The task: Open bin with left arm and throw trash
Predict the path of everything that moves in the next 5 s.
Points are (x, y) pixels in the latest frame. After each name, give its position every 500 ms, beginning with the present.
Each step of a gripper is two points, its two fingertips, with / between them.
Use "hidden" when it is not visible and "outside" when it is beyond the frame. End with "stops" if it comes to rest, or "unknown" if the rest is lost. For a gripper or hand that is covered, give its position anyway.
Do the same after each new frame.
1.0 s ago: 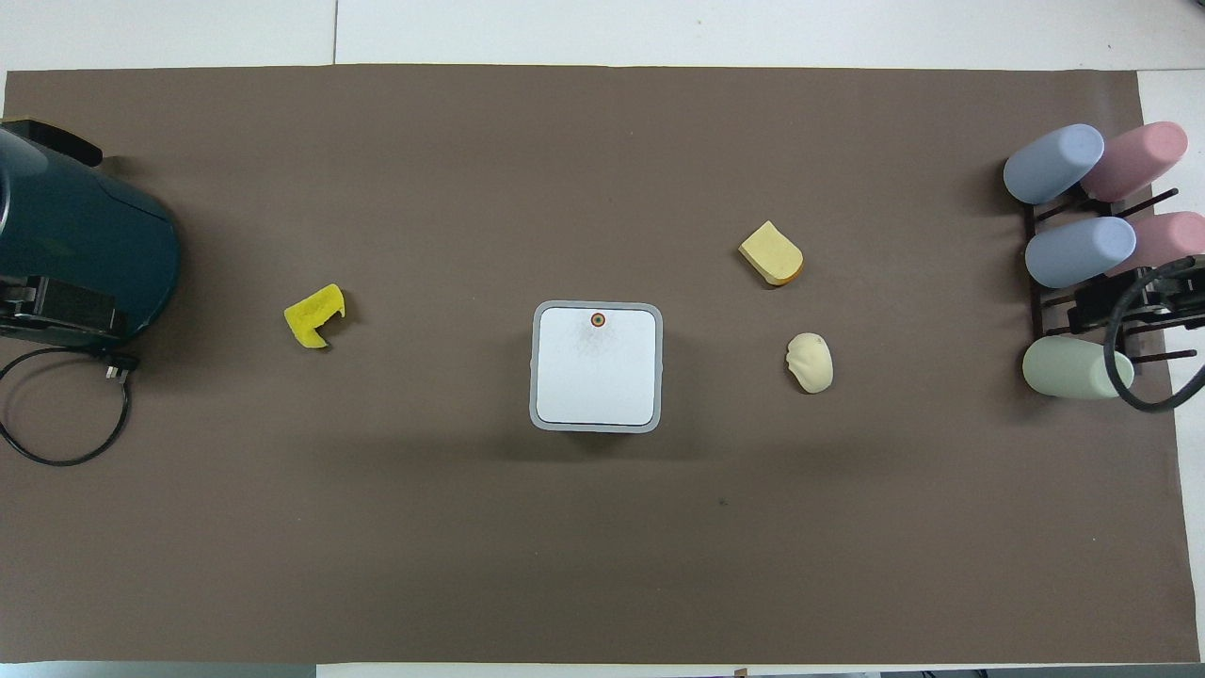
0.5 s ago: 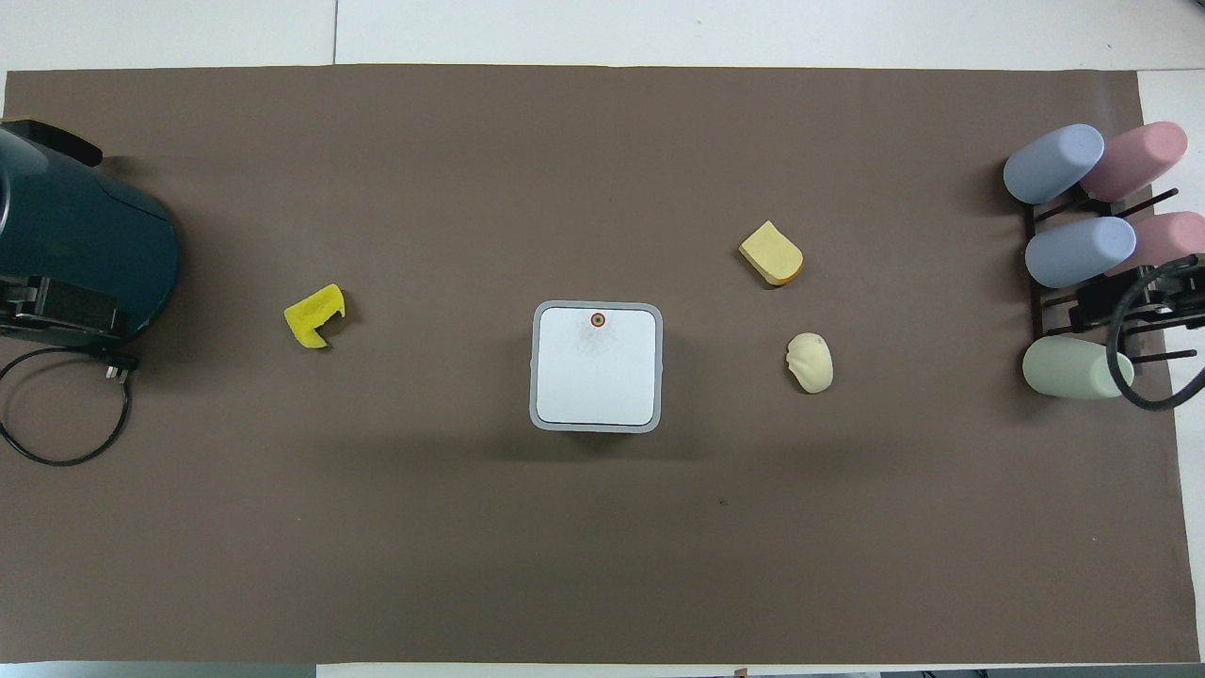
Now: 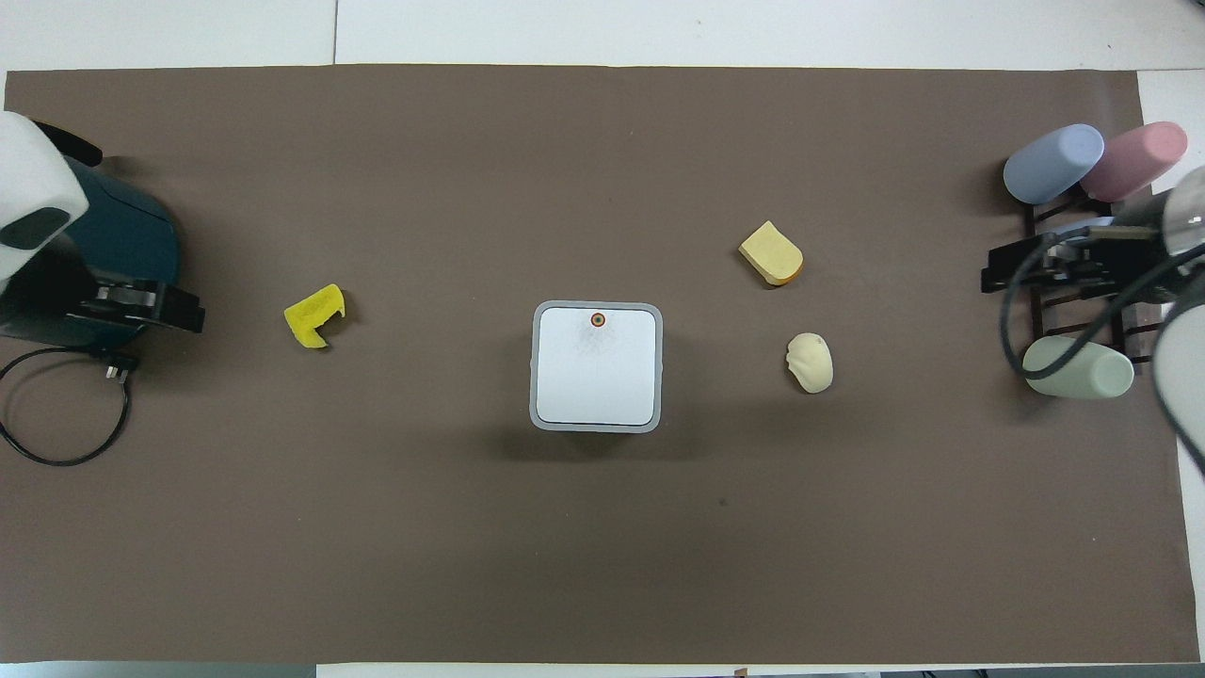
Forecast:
white bin lid: (597, 367) (597, 367) (597, 367) (597, 367) (597, 367) (596, 385) (593, 411) stops
cream oval peel piece: (810, 362) (810, 362) (810, 362) (811, 365) (794, 350) (746, 323) (681, 312) (593, 336) (570, 366) stops
robot's left gripper: (196, 316)/(124, 307) (411, 303)/(410, 303) (570, 320)/(569, 320) (591, 314)/(590, 313) (589, 327)/(588, 327) (487, 383)/(486, 383) (349, 366)/(301, 369) (216, 328)/(124, 329) (154, 279)/(54, 279) (227, 250)/(142, 249) (323, 283)/(254, 280)
robot's right gripper: (1078, 287)/(985, 281) (875, 304)/(804, 302) (854, 332)/(789, 333) (820, 344)/(787, 345) (803, 328)/(792, 327) (760, 309)/(753, 304) (686, 280)/(681, 273) (611, 317)/(601, 305) (657, 327)/(605, 280) (777, 251)/(709, 255) (794, 221)/(736, 251)

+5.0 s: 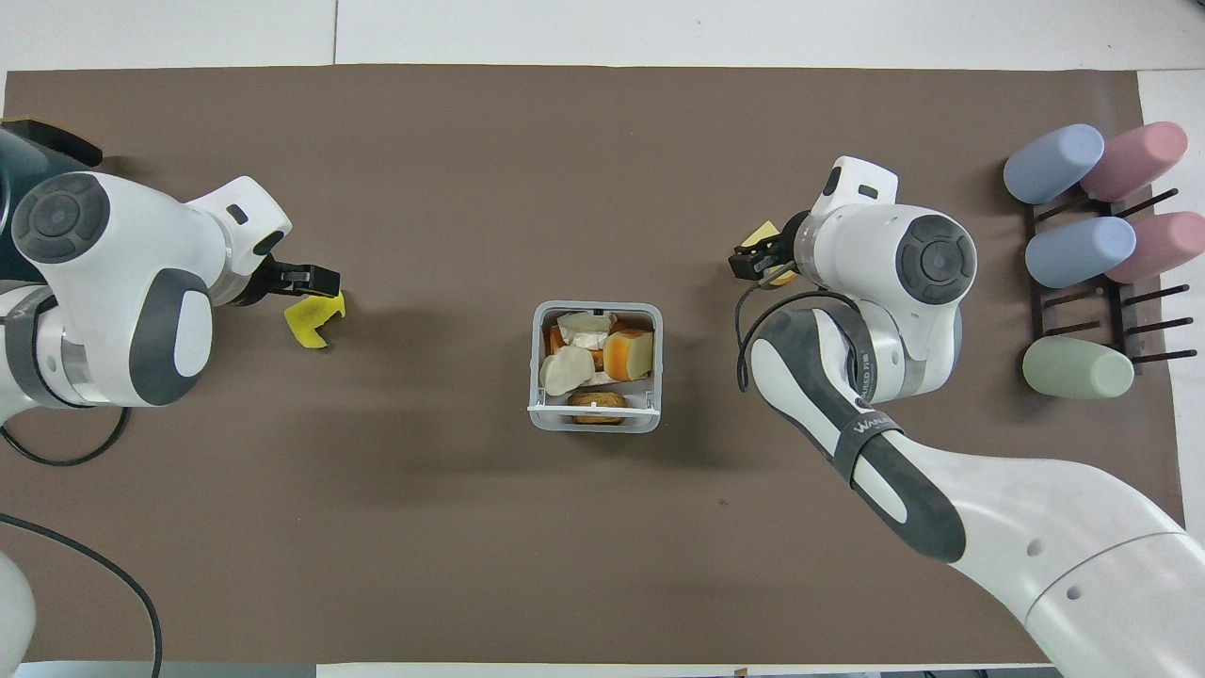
yellow peel piece: (314, 315) (331, 313) (344, 304) (502, 321) (608, 381) (610, 391) stops
pale yellow and orange peel piece: (770, 252) (770, 252) (769, 251) (763, 253) (758, 250) (706, 256) (587, 281) (569, 333) (578, 349) stops
robot's left gripper: (325, 284)/(256, 280) (346, 309)/(305, 310) (336, 299)/(334, 299) (500, 311)/(498, 312) (618, 354)/(597, 354) (570, 333)/(493, 341) (368, 294)/(282, 305) (211, 282)/(119, 284) (115, 282)/(11, 284) (111, 291)/(7, 291) (119, 302)/(16, 305)
robot's right gripper: (795, 221)/(738, 251) (800, 226)/(744, 256) (795, 252)/(743, 276) (776, 264)/(766, 269) (771, 262)/(764, 261) (706, 273)/(700, 267) (568, 290)/(563, 282) (567, 343)/(554, 313) (591, 354)/(565, 277) (723, 322)/(663, 269) (987, 272)/(891, 251)

